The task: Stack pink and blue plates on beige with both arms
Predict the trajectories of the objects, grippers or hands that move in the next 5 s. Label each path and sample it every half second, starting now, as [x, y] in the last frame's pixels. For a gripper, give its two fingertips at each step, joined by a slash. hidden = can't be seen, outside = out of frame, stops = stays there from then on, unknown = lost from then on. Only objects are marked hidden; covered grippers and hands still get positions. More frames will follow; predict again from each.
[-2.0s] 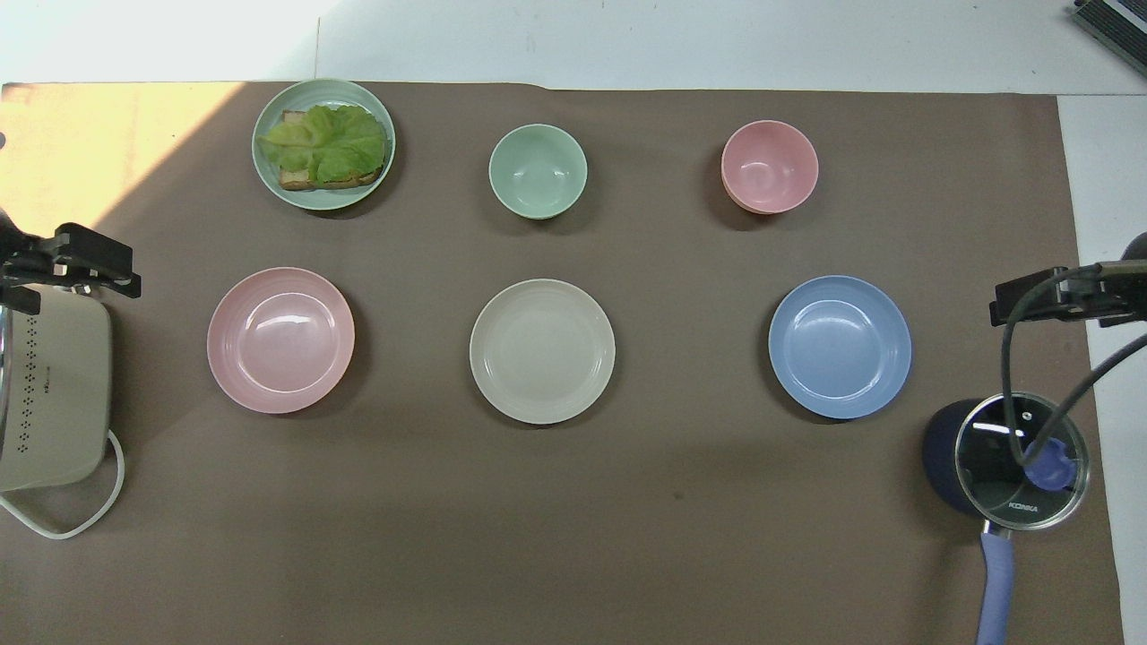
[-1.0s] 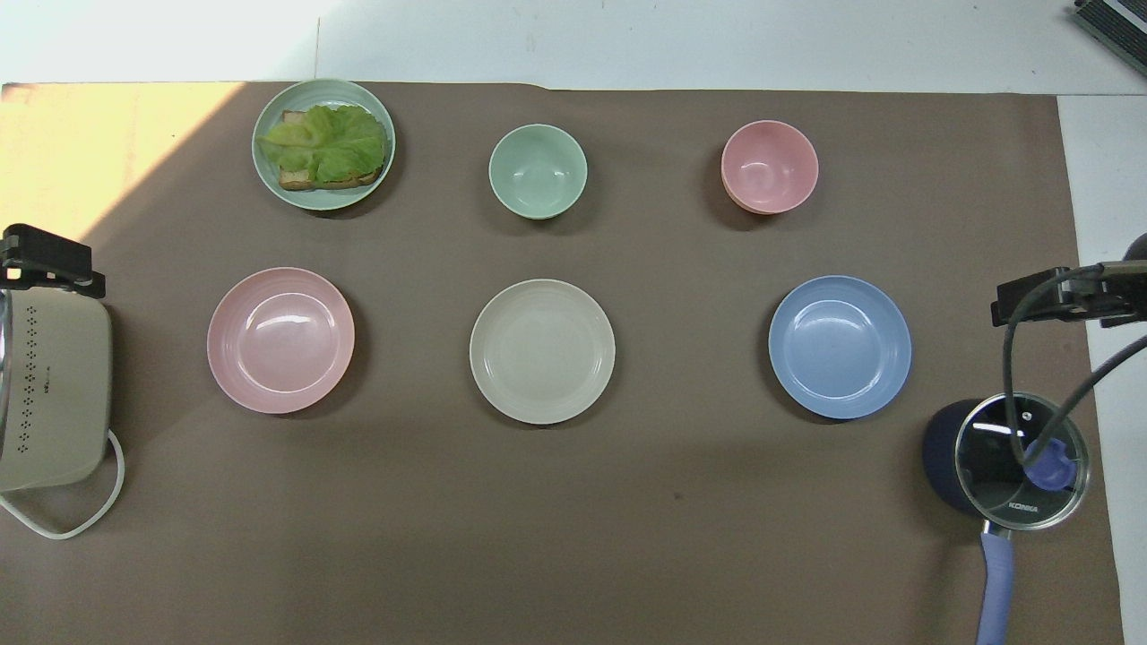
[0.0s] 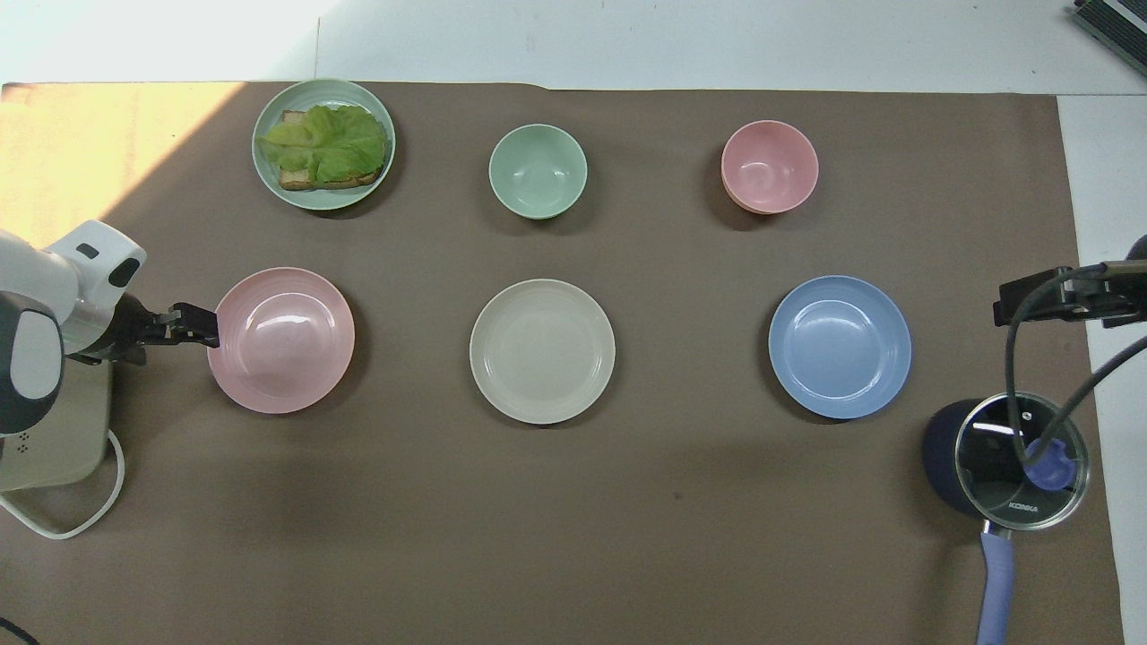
pink plate: [281, 339] [281, 339] [281, 339] [283, 358] [269, 350] [332, 330] [493, 342] [540, 349] stops
robot's left gripper: [211, 337]/[142, 354] [243, 362]/[179, 374] [235, 367]/[194, 375] [212, 369]/[208, 370] [187, 358]/[183, 359] [247, 346]/[243, 347] [418, 359]/[414, 360] [471, 358]/[449, 364] [424, 315]/[359, 335] [193, 290]/[113, 306] [122, 298]/[22, 310]
robot's right gripper: [1106, 314]/[1003, 313] [1106, 314]/[1003, 313] [1106, 314]/[1003, 313] [1106, 314]/[1003, 313] [1106, 314]/[1003, 313] [1106, 314]/[1003, 313] [1104, 317]/[1002, 316] [1103, 321]/[1001, 320] [1105, 318]/[1002, 317] [1074, 308]/[982, 311] [999, 320]/[929, 326]

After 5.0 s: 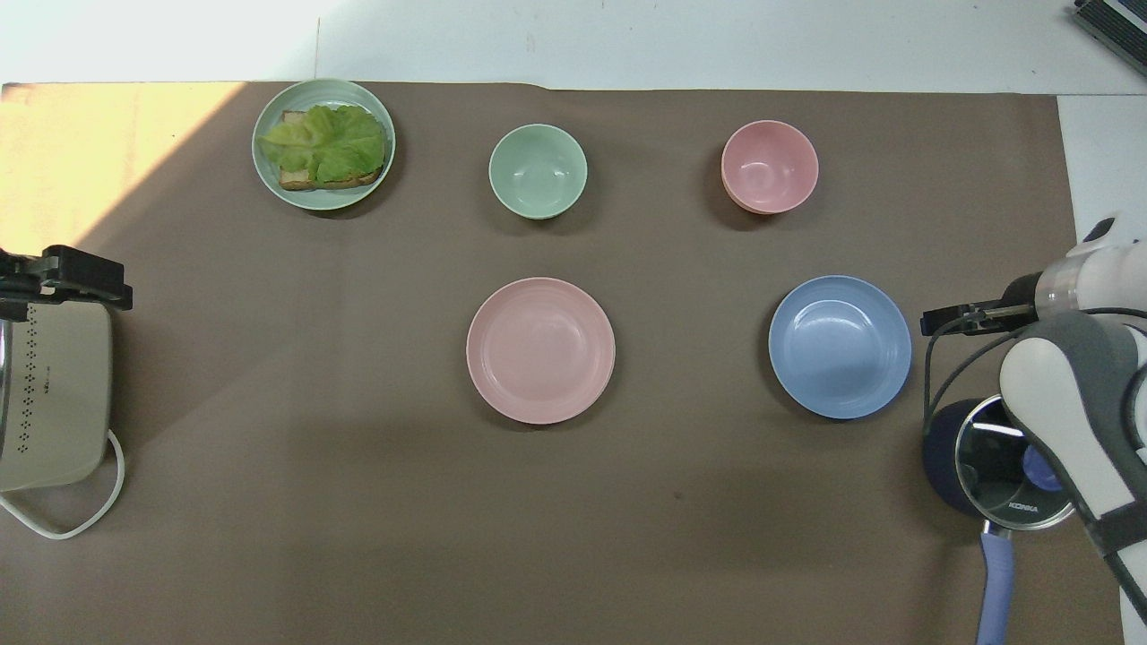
blue plate: [839, 348] [839, 348] [836, 345] [786, 334] [677, 313] [588, 321] [547, 339] [541, 348] stops
robot's right gripper: [997, 321]/[928, 327] [944, 337]/[897, 339] [908, 341]/[897, 341] [901, 331]/[899, 331] [768, 312]/[766, 312] [653, 333]/[651, 332] [625, 347]/[623, 347] [619, 353]/[614, 352] [646, 355]/[595, 346] [785, 306]/[716, 296] [1011, 279]/[925, 265]

